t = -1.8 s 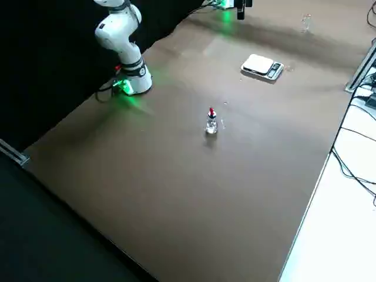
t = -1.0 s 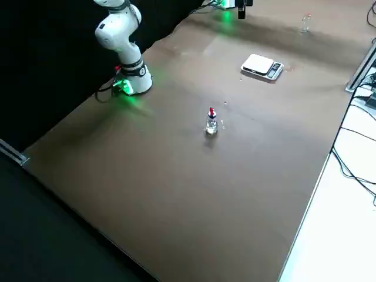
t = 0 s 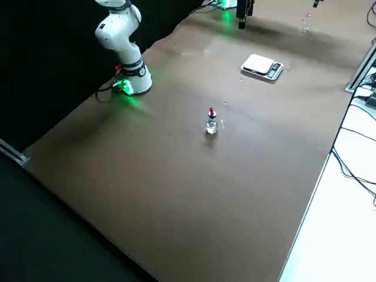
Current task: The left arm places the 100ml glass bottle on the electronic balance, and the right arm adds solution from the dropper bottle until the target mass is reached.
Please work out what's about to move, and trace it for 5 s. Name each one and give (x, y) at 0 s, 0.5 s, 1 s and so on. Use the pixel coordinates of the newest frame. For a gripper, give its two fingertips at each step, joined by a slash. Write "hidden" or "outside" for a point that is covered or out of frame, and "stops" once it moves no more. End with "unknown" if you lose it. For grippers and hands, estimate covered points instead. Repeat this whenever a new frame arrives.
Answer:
clear glass bottle: (306, 23) (306, 23) (306, 23) (306, 23) (306, 23) (306, 23) (304, 22) (298, 24) (284, 34) (271, 43) (265, 50)
robot's left gripper: (314, 4)/outside (310, 17)/(315, 11) (308, 18)/(311, 13) (304, 21)/(307, 17) (305, 20)/(307, 15) (305, 20)/(307, 16) (312, 14)/(314, 11) (296, 19)/(300, 15) (280, 32)/(283, 28) (270, 38)/(273, 33) (261, 45)/(264, 41)
robot's right gripper: (241, 27)/(247, 16) (239, 39)/(245, 27) (227, 71)/(235, 58) (219, 88)/(226, 77) (212, 102)/(218, 94) (208, 108)/(214, 100) (209, 111)/(215, 104) (210, 112)/(215, 107) (211, 113)/(215, 108) (212, 112)/(214, 109) (213, 111)/(214, 110)

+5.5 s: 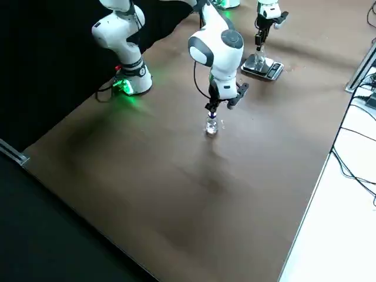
dropper with red bulb: (212, 117) (212, 116) (213, 116) (213, 115) (214, 111) (215, 107) (217, 103) (220, 97) (227, 87) (236, 76) (244, 63)
robot's left gripper: (260, 48)/(263, 44) (263, 48)/(266, 45) (263, 48)/(267, 42) (287, 22)/(291, 15) outside outside outside stops
robot's right gripper: (213, 111)/(214, 110) (214, 111)/(215, 110) (215, 110)/(216, 109) (214, 109)/(215, 108) (215, 105)/(216, 104) (217, 102)/(218, 100) (218, 98)/(219, 96) (221, 91)/(222, 89) (227, 82)/(229, 81) (237, 69)/(238, 68) (245, 55)/(247, 54)

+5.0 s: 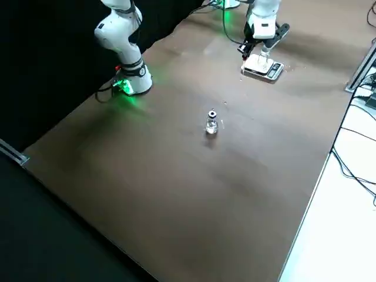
dropper with red bulb: (244, 63) (251, 52) (258, 42) (265, 32) (267, 33) (268, 34) (267, 36) (267, 38) stops
robot's right gripper: (245, 55)/(247, 54) (250, 43)/(252, 41) (256, 33)/(257, 32) (264, 25)/(266, 24) (267, 24)/(268, 23) (267, 30)/(268, 28) (266, 33)/(267, 31) stops

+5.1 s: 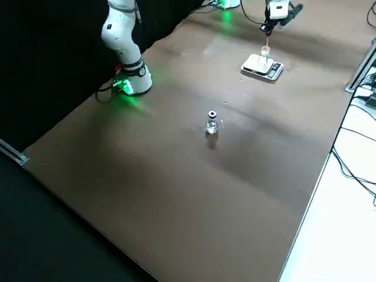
dropper with red bulb: (267, 40) (269, 36) (271, 33) (260, 50) (248, 71) (236, 89) (227, 93) (219, 98) (214, 101) (214, 103) (214, 104)
robot's right gripper: (267, 34)/(268, 34) (269, 30)/(270, 30) (269, 26)/(270, 26) (265, 39)/(265, 38) (253, 63)/(253, 63) (237, 82)/(238, 82) (221, 89)/(222, 88) (217, 91)/(218, 91) (217, 95)/(217, 94) stops

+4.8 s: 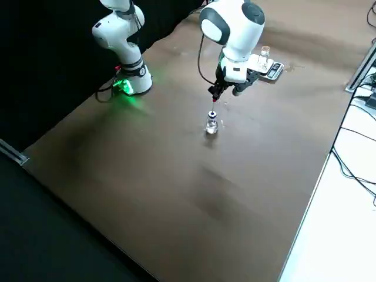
dropper with red bulb: (214, 104) (214, 104) (214, 105) (214, 107) (214, 107) (214, 107) (214, 108) (213, 109) (213, 112) (212, 114) (212, 115)
robot's right gripper: (216, 97)/(217, 97) (216, 98)/(217, 97) (217, 99)/(217, 99) (216, 100)/(216, 100) (216, 101)/(217, 100) (217, 101)/(217, 101) (216, 102)/(216, 101) (215, 103)/(216, 101) (213, 104)/(218, 100) (225, 92)/(232, 83) (240, 55)/(250, 43)

